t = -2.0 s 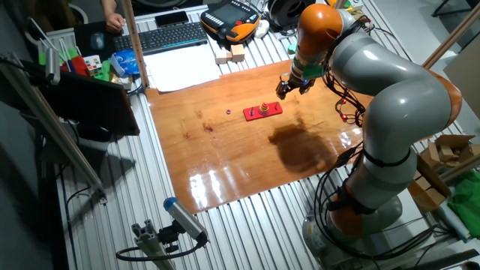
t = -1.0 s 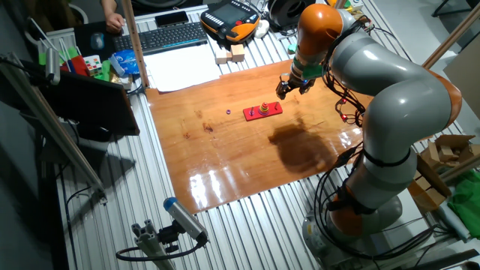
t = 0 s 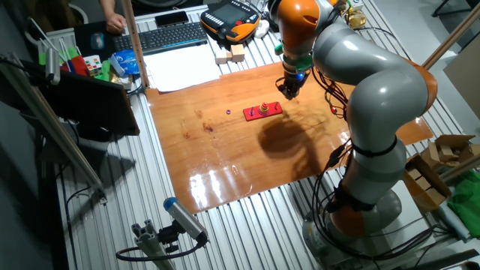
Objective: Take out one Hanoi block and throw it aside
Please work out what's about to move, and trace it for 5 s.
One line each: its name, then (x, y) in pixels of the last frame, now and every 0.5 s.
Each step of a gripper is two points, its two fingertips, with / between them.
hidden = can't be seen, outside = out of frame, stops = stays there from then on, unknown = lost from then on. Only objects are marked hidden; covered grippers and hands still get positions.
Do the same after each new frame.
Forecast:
gripper: (288, 98)/(292, 95) (290, 97)/(290, 97) (290, 97)/(290, 97) (290, 97)/(290, 97) (290, 97)/(290, 97) (290, 97)/(290, 97) (290, 97)/(290, 97) (290, 97)/(290, 97) (285, 93)/(285, 93) (274, 90)/(275, 90) (267, 93)/(273, 90)

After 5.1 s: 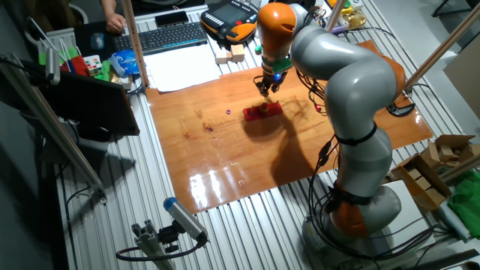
gripper: (265, 94)/(272, 91) (262, 98)/(269, 94) (261, 102)/(269, 98) (260, 104)/(268, 100) (260, 105)/(268, 101) (260, 105)/(267, 101) (260, 105)/(267, 102) (261, 105)/(266, 103) (262, 104)/(265, 103) (262, 103)/(266, 102) (262, 100)/(265, 99)

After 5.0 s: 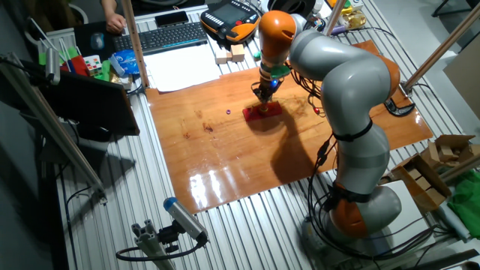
small orange Hanoi ring: (264, 106) (264, 106) (264, 106) (264, 106) (264, 106) (264, 105) (265, 102) (262, 99) (254, 100) (247, 103) (244, 109)
gripper: (262, 100)/(265, 99) (261, 100)/(266, 98) (261, 102)/(267, 99) (261, 104)/(267, 101) (261, 105)/(267, 102) (262, 105)/(266, 103) (263, 101)/(267, 99) (259, 99)/(263, 97) (251, 100)/(255, 99) (244, 102)/(248, 101) (240, 106)/(246, 105)

